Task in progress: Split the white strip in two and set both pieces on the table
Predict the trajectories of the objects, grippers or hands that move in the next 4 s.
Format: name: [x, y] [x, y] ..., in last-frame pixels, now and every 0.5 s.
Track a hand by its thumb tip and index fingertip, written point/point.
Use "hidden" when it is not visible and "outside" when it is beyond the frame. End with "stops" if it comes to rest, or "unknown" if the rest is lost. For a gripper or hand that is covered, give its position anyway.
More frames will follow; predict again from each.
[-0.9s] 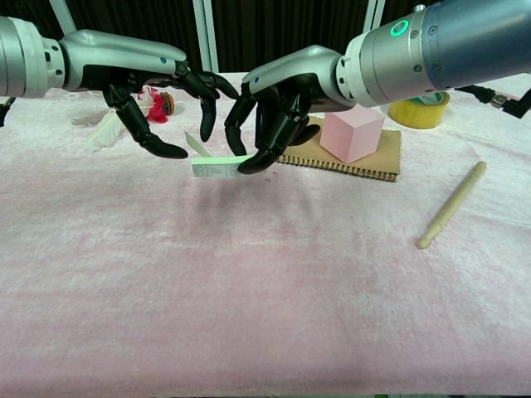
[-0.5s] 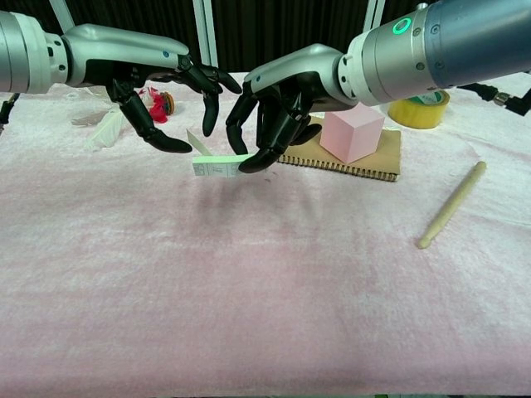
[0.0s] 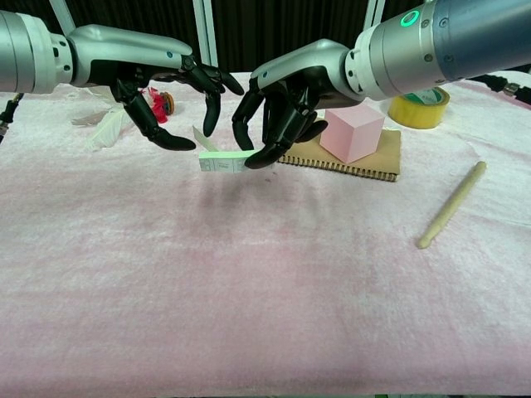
pale green-white sticky note pad: [235, 161] [235, 162] [247, 162] [294, 166] [313, 195] [319, 216] [321, 210] stops
thin pale green paper strip: [205, 141] [204, 138] [203, 143] [156, 145] [139, 182] [172, 202] [181, 217] stops
pink cube: [352, 131] [352, 131] [352, 131] [352, 131] [352, 131] [352, 131] [352, 131] [367, 118] [379, 118]
left robot hand: [194, 146]/[207, 134] [204, 141]/[203, 133] [198, 143]/[197, 136] [148, 147]/[147, 138] [129, 184]/[129, 176] [163, 206]/[162, 198] [155, 215]/[198, 148] [93, 127]/[135, 43] outside
right robot hand: [247, 164]/[249, 150] [246, 166]/[248, 152] [258, 168]/[259, 154] [304, 169]/[304, 156] [321, 198]/[322, 186] [326, 220]/[329, 209] [350, 227]/[334, 201] [448, 148]/[411, 90] outside

